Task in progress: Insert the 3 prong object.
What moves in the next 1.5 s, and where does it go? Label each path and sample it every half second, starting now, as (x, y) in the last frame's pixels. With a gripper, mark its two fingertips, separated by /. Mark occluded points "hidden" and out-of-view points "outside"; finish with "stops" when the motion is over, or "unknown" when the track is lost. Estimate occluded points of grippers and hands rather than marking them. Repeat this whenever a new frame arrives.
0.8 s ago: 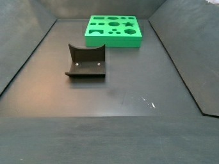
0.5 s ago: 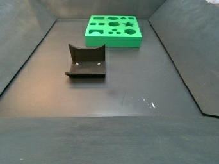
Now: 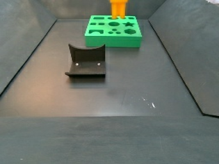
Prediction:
orange three-prong peg: (118, 2) (118, 12) (115, 18) (115, 25)
robot gripper: outside (108, 16)/(128, 15) (106, 18)/(125, 17) (106, 25)/(124, 25)

